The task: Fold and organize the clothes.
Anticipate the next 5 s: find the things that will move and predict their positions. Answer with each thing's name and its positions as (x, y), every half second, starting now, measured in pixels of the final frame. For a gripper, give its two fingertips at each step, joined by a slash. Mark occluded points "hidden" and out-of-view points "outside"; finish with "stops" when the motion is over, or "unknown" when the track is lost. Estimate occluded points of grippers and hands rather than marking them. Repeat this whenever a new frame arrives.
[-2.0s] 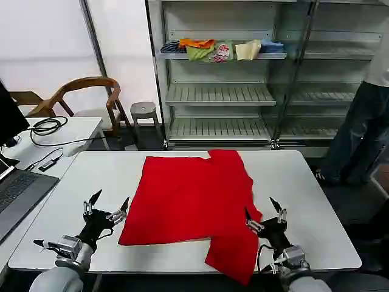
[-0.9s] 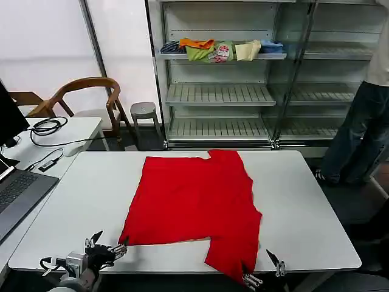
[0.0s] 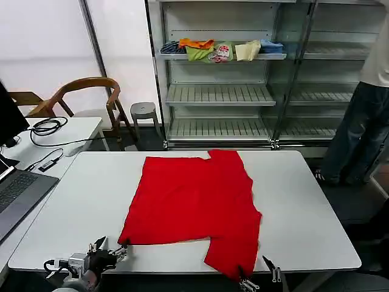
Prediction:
red T-shirt: (199, 207) (198, 206) (198, 204) (197, 198) (197, 190) (196, 187) stops
robot's left gripper: (117, 238)/(118, 238) (121, 238)/(122, 238) (123, 227)/(124, 227) (128, 206)/(128, 206) (131, 194)/(132, 194) (132, 193)/(132, 193) (123, 191)/(141, 191) (113, 187)/(132, 187) (118, 192)/(137, 193) (124, 198)/(143, 200) (123, 200)/(140, 201)
robot's right gripper: (250, 263)/(250, 263) (249, 262)/(249, 262) (249, 249)/(249, 249) (248, 222)/(248, 222) (242, 200)/(242, 200) (241, 193)/(241, 193) (231, 193)/(250, 186) (238, 186)/(256, 181) (244, 195)/(263, 190) (244, 208)/(264, 204) (245, 210)/(258, 207)

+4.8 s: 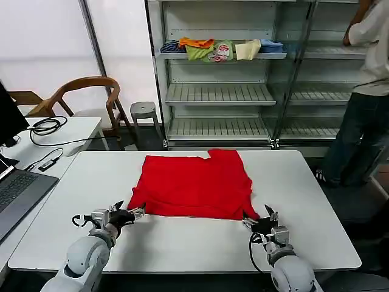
red T-shirt: (196, 187) (196, 187) (196, 193) (196, 198) (195, 206) (195, 213) stops
robot's left gripper: (124, 200)/(143, 201) (132, 203)/(132, 203) (133, 205)/(134, 205) (130, 212)/(131, 212) (125, 229)/(125, 229) (112, 239)/(134, 240) (108, 227)/(131, 230) (115, 200)/(136, 204) (123, 184)/(143, 187) (128, 177)/(146, 179) (129, 177)/(146, 179)
robot's right gripper: (243, 210)/(262, 206) (249, 212)/(249, 212) (248, 212)/(248, 212) (252, 217)/(252, 217) (255, 233)/(255, 233) (245, 243)/(266, 237) (250, 237)/(272, 230) (249, 206)/(270, 201) (239, 178)/(258, 175) (230, 166)/(247, 163) (222, 165)/(238, 163)

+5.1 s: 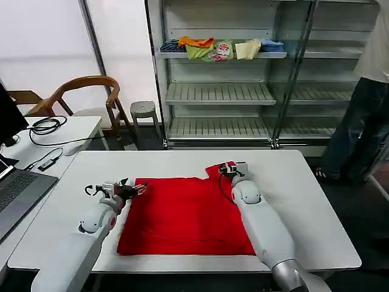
red T-shirt: (195, 215) (195, 215) (195, 214) (195, 214) (194, 216) (192, 220) (191, 224) (191, 225) (192, 227) stops
robot's left gripper: (129, 178)/(146, 180) (134, 178)/(139, 178) (139, 180)/(139, 180) (139, 178)/(139, 178) (136, 180)/(136, 180) (136, 189)/(136, 189) (136, 196)/(136, 196) (136, 201)/(136, 201) (134, 207)/(134, 207) (133, 210)/(134, 210) (124, 214)/(143, 219)
robot's right gripper: (222, 165)/(238, 163) (225, 163)/(232, 162) (228, 165)/(228, 165) (228, 165)/(228, 165) (234, 167)/(234, 167) (237, 176)/(237, 176) (241, 188)/(241, 188) (242, 194)/(242, 194) (242, 199)/(242, 199) (244, 201)/(244, 201) (233, 207)/(252, 203)

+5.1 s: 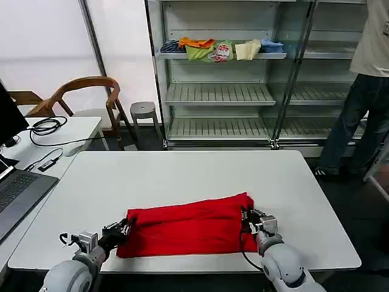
red T-shirt: (193, 228) (193, 228) (193, 228) (193, 228) (193, 228) (176, 227) (126, 223) (143, 223) (148, 223) (153, 224) (157, 224)
robot's left gripper: (122, 214)/(141, 219) (116, 208)/(137, 211) (113, 218)/(135, 216) (126, 225)/(126, 225) (131, 226)/(131, 226) (114, 218)/(115, 218) (65, 204)/(66, 204) (105, 196)/(106, 196) (152, 201)/(153, 201) (160, 201)/(181, 204) (170, 188)/(192, 191)
robot's right gripper: (233, 208)/(252, 203) (242, 203)/(262, 198) (259, 205)/(281, 202) (263, 207)/(285, 204) (263, 208)/(285, 205) (261, 206)/(283, 203) (258, 204)/(279, 200) (263, 207)/(285, 203) (273, 211)/(295, 208) (274, 212)/(297, 209) (271, 209)/(294, 205)

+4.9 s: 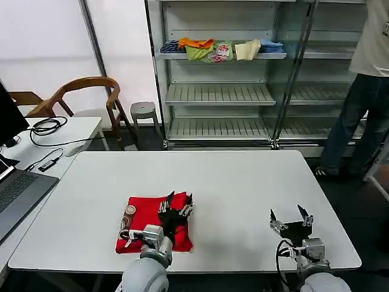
red T-shirt: (157, 224) (157, 224) (157, 224) (157, 224) (157, 224) (158, 223) (154, 222) (104, 219) (88, 218) (146, 225) (172, 219)
robot's left gripper: (171, 192)/(193, 194) (135, 192)/(158, 193) (115, 210)/(137, 209) (118, 216)/(139, 213) (132, 219)/(132, 219) (133, 218)/(133, 218) (129, 209)/(129, 209) (73, 199)/(74, 199) (78, 192)/(79, 192) (173, 209)/(174, 209) (186, 197)/(208, 204)
robot's right gripper: (272, 209)/(295, 206) (264, 205)/(286, 201) (260, 204)/(282, 200) (262, 202)/(284, 198) (263, 203)/(284, 199) (261, 204)/(282, 200) (260, 201)/(281, 197) (258, 199)/(279, 194) (263, 203)/(286, 198) (276, 210)/(299, 206) (277, 207)/(300, 203)

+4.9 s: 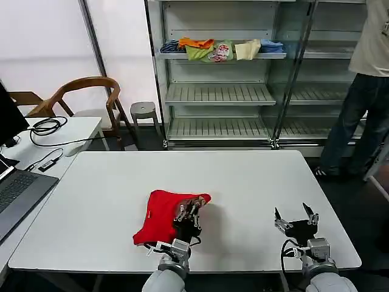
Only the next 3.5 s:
red T-shirt: (170, 219) (184, 218) stops
robot's left gripper: (183, 199)/(205, 207) (191, 187)/(214, 194) (151, 171)/(174, 176) (105, 166)/(129, 169) (97, 165)/(121, 168) (95, 166)/(118, 170) (94, 164)/(118, 169) (94, 162)/(118, 168)
robot's right gripper: (277, 208)/(300, 204) (276, 202)/(299, 199) (269, 196)/(292, 192) (258, 185)/(280, 180) (260, 179)/(282, 174) (260, 176)/(282, 171) (261, 174)/(282, 169) (258, 173)/(279, 168)

